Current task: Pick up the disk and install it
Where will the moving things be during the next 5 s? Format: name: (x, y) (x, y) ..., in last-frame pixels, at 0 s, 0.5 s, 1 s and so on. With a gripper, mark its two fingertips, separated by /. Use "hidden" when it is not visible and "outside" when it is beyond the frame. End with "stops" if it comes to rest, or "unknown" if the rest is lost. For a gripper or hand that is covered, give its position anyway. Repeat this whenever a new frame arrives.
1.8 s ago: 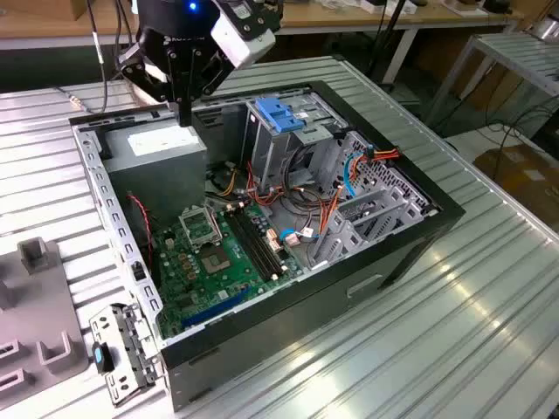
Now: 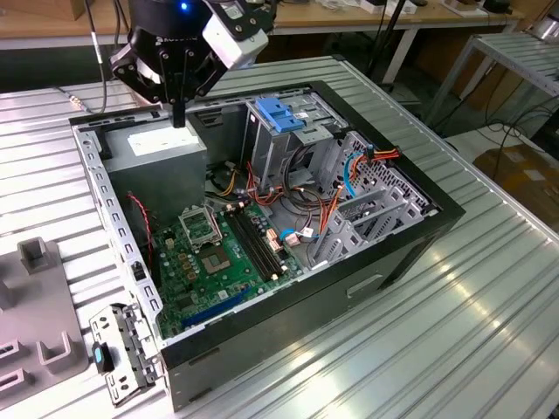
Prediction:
gripper: (180, 127)/(180, 127) (178, 128)/(178, 128) (176, 128)/(176, 128) (175, 128)/(175, 128) (174, 128)/(174, 129) (173, 129)/(173, 129) (172, 129)/(172, 129) (171, 129)/(171, 129) stops

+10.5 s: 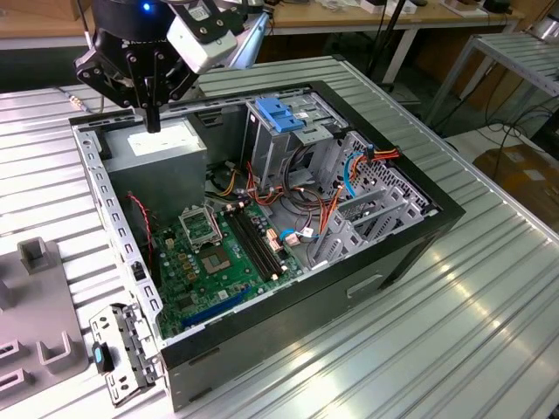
gripper: (156, 132)/(155, 133) (154, 133)/(154, 133) (153, 133)/(153, 133) (152, 133)/(151, 133) (150, 134)/(149, 134) (148, 134)/(147, 134) (147, 134)/(146, 134) (145, 135)/(144, 135) stops

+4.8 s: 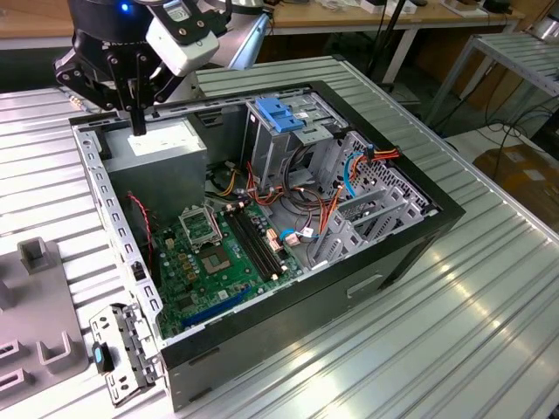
gripper: (141, 135)/(141, 135) (140, 136)/(140, 136) (139, 136)/(138, 136) (137, 136)/(137, 136) (136, 137)/(135, 137) (134, 137)/(133, 137) (132, 137)/(132, 138) (131, 138)/(130, 138) (130, 138)/(129, 138) stops

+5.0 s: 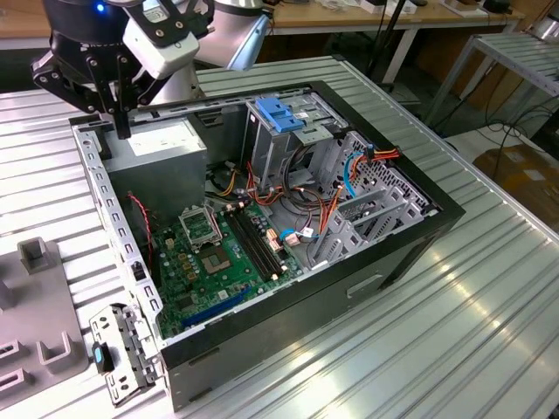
gripper: (126, 139)/(126, 139) (120, 140)/(120, 140) (115, 141)/(114, 141) (111, 142)/(111, 142) (106, 143)/(106, 143) (98, 145)/(97, 145) (90, 146)/(89, 146) (79, 149)/(78, 149) (63, 152)/(63, 152) (44, 156)/(43, 156) (25, 158)/(24, 159)

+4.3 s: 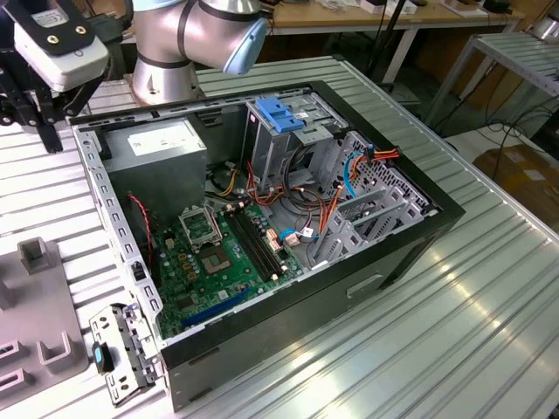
gripper: (53, 154)/(52, 154) (33, 157)/(32, 157) (10, 160)/(9, 160) outside outside outside outside outside outside outside outside

